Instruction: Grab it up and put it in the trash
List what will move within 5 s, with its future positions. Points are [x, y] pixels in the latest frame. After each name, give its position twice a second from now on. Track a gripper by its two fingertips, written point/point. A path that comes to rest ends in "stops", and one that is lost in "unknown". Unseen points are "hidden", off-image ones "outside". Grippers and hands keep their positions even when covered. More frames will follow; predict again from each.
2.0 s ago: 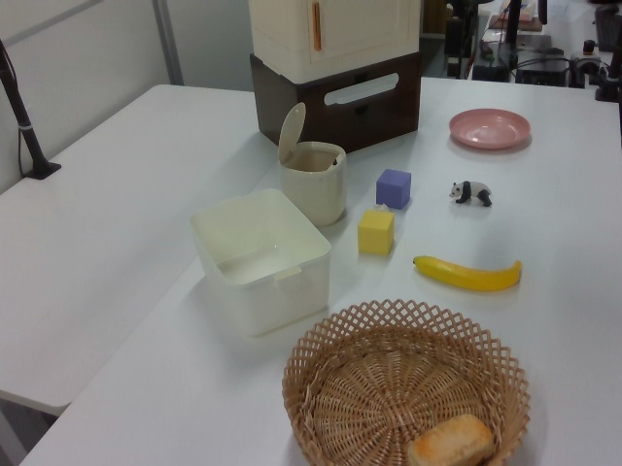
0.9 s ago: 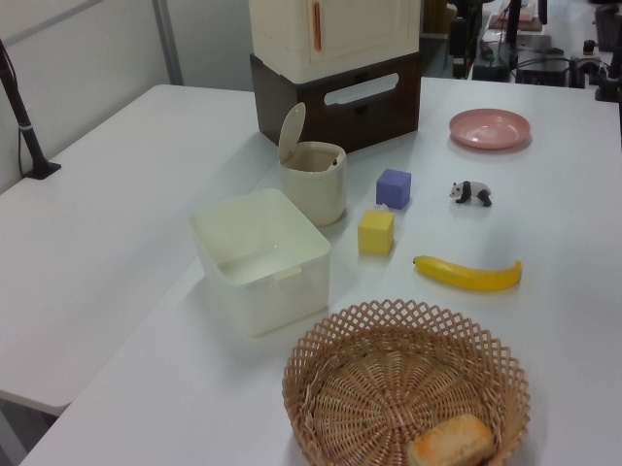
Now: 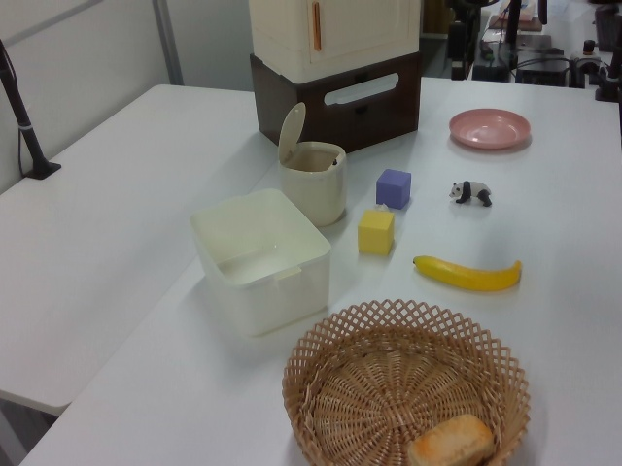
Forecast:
white crumpled paper ball: [380, 213] [380, 213] [380, 213] [380, 213] [380, 213] [380, 213] [378, 213] [376, 210] [381, 194] [389, 170] [418, 126]
gripper: [469, 63]/[459, 80] [453, 76]/[434, 94] [431, 107]/[397, 120] [407, 168]/[367, 177] [394, 204]/[355, 209] [390, 211]/[361, 216] [384, 216]/[368, 219] [383, 213]/[367, 216] [387, 197]/[370, 199] [395, 170]/[378, 174] [416, 127]/[401, 135]

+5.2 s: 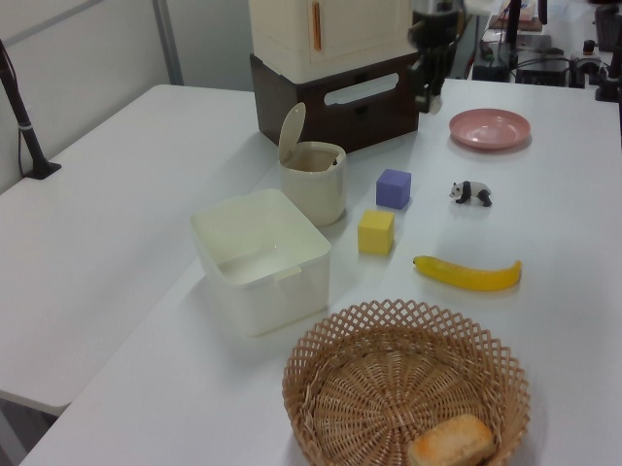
white crumpled paper ball: [432, 104] [456, 87] [464, 81] [431, 93] [389, 137] [401, 211] [453, 235] [455, 238] [454, 237] stops
gripper: [433, 105]/[422, 114] [455, 85]/[449, 95] [461, 80]/[457, 90] [430, 93]/[425, 103] [373, 117]/[367, 127] [326, 130]/[319, 139] [325, 129]/[317, 139] [397, 115]/[385, 132] [446, 163]/[437, 186] [462, 215]/[456, 240] [452, 237]/[450, 249]

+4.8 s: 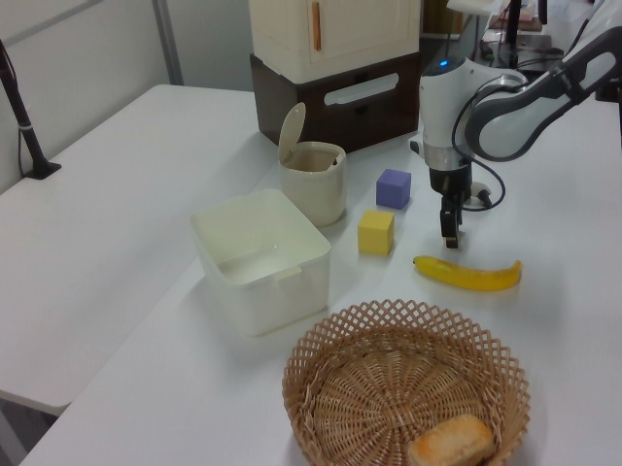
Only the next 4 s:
white crumpled paper ball: [454, 237] [448, 228] [406, 188] [351, 150] [321, 151] hidden hidden hidden hidden
gripper: [457, 227]/[453, 248] [448, 233]/[447, 240] [407, 191]/[405, 197] [348, 154]/[345, 159] [318, 150]/[314, 156] [322, 140]/[310, 157] [351, 127]/[338, 147] [420, 97]/[407, 120] [468, 85]/[455, 107]

